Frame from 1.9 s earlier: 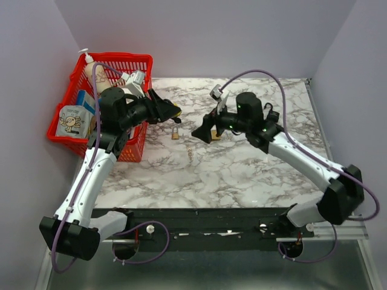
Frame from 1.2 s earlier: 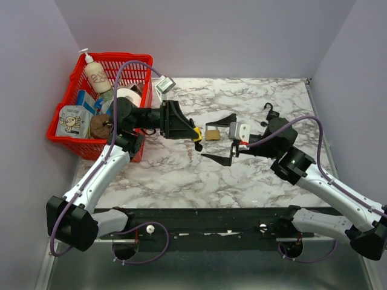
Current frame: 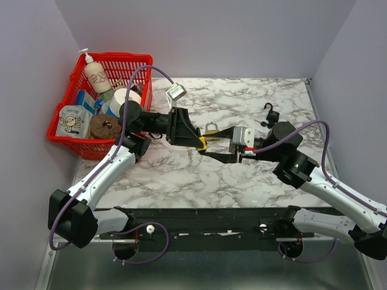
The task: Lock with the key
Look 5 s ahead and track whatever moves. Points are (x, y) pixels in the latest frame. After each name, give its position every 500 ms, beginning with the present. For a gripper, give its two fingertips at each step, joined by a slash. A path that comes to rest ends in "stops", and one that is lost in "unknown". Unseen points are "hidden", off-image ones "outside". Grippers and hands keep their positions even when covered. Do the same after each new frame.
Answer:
yellow padlock: (200, 140) (198, 134) (187, 140) (178, 148) (177, 153) stops
robot's left gripper: (207, 143)/(204, 145) (205, 140)/(205, 141) (187, 139)/(195, 139) (175, 150)/(185, 149) (174, 157)/(183, 156) (175, 155)/(184, 155) (173, 158)/(182, 157) (169, 157)/(183, 156) (172, 131)/(191, 131) (169, 100)/(189, 103) (155, 95)/(175, 95)
robot's right gripper: (200, 150)/(202, 135) (200, 149)/(204, 133) (214, 147)/(227, 127) (216, 149)/(228, 130) (215, 152)/(227, 134) (215, 151)/(228, 133) (215, 151)/(227, 134) (215, 151)/(227, 134) (229, 134)/(245, 123) (260, 115)/(279, 116) (265, 114)/(283, 118)

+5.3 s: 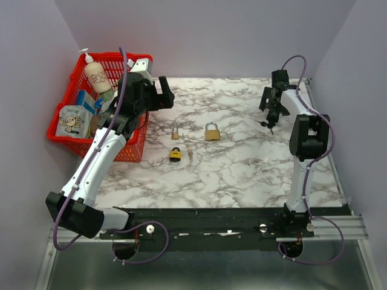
black padlock: (272, 114) (271, 115) (265, 123) (248, 144) (239, 154) (238, 154) (236, 154) (234, 148) (228, 157) (224, 163) (222, 163)
black-headed keys: (267, 125) (268, 126) (266, 135) (257, 155) (251, 164) (251, 163) (250, 162) (252, 154) hidden hidden hidden
robot's left gripper: (152, 96)/(172, 95) (147, 97)/(167, 94) (146, 97)/(166, 94) (149, 101)/(168, 97) (150, 102)/(169, 98) (150, 102)/(169, 98) (160, 105)/(178, 106) (185, 131)/(194, 134) (207, 156)/(211, 160) (212, 166)/(214, 169) (216, 169)/(217, 171)
robot's right gripper: (265, 111)/(283, 115) (269, 116)/(284, 121) (264, 124)/(273, 125) (244, 158)/(251, 152) (242, 157)/(249, 149) (239, 159)/(249, 149) (239, 158)/(246, 150) (239, 149)/(242, 135) (230, 158)/(229, 142) (230, 157)/(227, 141) (227, 158)/(225, 142)

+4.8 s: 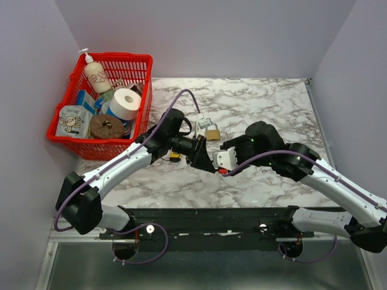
black padlock: (223, 163) (222, 163) (221, 162) (218, 153) (213, 155) (213, 157) (214, 157) (215, 157) (215, 157) (213, 158) (213, 155)
black-headed keys: hidden hidden hidden (234, 156) (232, 158) (232, 159) (231, 159) (231, 159) (230, 162) (230, 163) (234, 161)
robot's left gripper: (215, 169)/(216, 171) (217, 171)/(218, 172) (216, 171)/(216, 171) (209, 164)/(209, 164) (203, 161)/(203, 161) (203, 162)/(203, 162) (203, 161)/(203, 161) (204, 160)/(204, 161) (205, 162)/(205, 162) (200, 147)/(202, 162) (192, 141)/(197, 162)
robot's right gripper: (228, 158)/(226, 142) (227, 158)/(225, 142) (228, 163)/(225, 138) (231, 166)/(233, 139) (226, 172)/(226, 146) (222, 169)/(221, 152) (219, 166)/(219, 153) (218, 170)/(217, 154) (216, 164)/(216, 156) (217, 163)/(217, 156) (222, 156)/(221, 148)

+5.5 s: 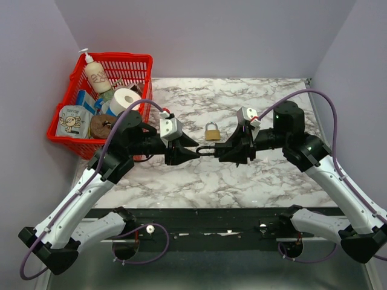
black padlock: (212, 150) (212, 149) (213, 149) (214, 151) (216, 155) (215, 151) (216, 149) (216, 146) (222, 127) stops
black-headed keys: (237, 159) hidden hidden (237, 159) (235, 160) (234, 159) (233, 159) (231, 159) (231, 147) (230, 144) (230, 143)
robot's left gripper: (200, 146)/(201, 155) (203, 152)/(203, 152) (205, 152)/(205, 152) (209, 155)/(209, 155) (212, 162)/(212, 162) (208, 155)/(208, 155) (206, 150)/(206, 150) (198, 116)/(205, 129) (205, 117)/(214, 115) (214, 122)/(224, 117) (217, 123)/(224, 119)
robot's right gripper: (219, 158)/(218, 149) (219, 158)/(218, 149) (219, 157)/(218, 148) (216, 160)/(215, 151) (214, 162)/(213, 153) (213, 159)/(213, 150) (213, 158)/(213, 150) (214, 154)/(216, 146) (216, 134)/(220, 127) (212, 130)/(217, 124) (212, 130)/(216, 124)

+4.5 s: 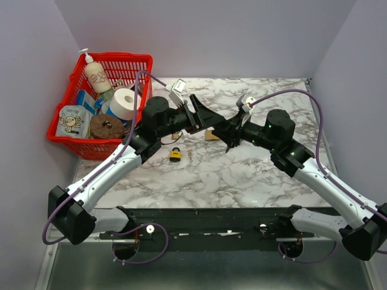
black padlock: (222, 127) (221, 127) (219, 126) (213, 124) (211, 124) (211, 123) (209, 121) (207, 118) stops
black-headed keys: (230, 144) (230, 143) (228, 140) (223, 136) (221, 138) (220, 140) (220, 137) (217, 134) (217, 133) (217, 134) (220, 136)
robot's left gripper: (214, 122)/(224, 117) (217, 123)/(224, 119) (215, 122)/(221, 119) (210, 122)/(217, 118) (209, 123)/(216, 119) (209, 125)/(218, 119) (212, 128)/(219, 123) (209, 126)/(216, 121) (209, 125)/(216, 120) stops
robot's right gripper: (212, 130)/(217, 124) (212, 130)/(216, 124) (212, 133)/(218, 125) (212, 139)/(221, 126) (211, 136)/(215, 130) (210, 135)/(215, 129) (210, 134)/(214, 128) (212, 139)/(221, 127) (216, 136)/(221, 130) (216, 132)/(217, 130) (219, 130)/(219, 130)

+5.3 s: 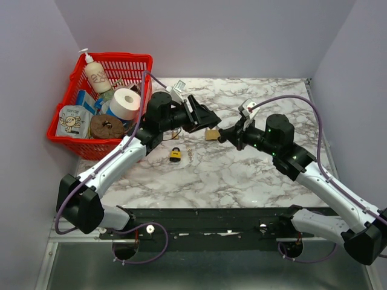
black padlock: (209, 117) (200, 113) (198, 122) (202, 140) (208, 152) (210, 155) (211, 156) (212, 155) stops
black-headed keys: (222, 137) (230, 149) (233, 157) stops
robot's left gripper: (210, 121)/(217, 116) (199, 113)/(206, 107) (195, 124)/(203, 120) (200, 148)/(210, 145) (207, 155)/(217, 153) (207, 161)/(218, 159) (207, 160)/(218, 159) (208, 160)/(219, 158) (207, 159)/(221, 157) (206, 147)/(224, 146) (182, 103)/(200, 106)
robot's right gripper: (221, 133)/(221, 133) (230, 144)/(230, 144) (237, 159)/(237, 159) (234, 154)/(234, 154) (233, 154)/(237, 154) (228, 150)/(244, 151) (227, 149)/(243, 150) (227, 149)/(242, 150) (228, 149)/(243, 150) (231, 145)/(246, 145) (241, 118)/(257, 112)

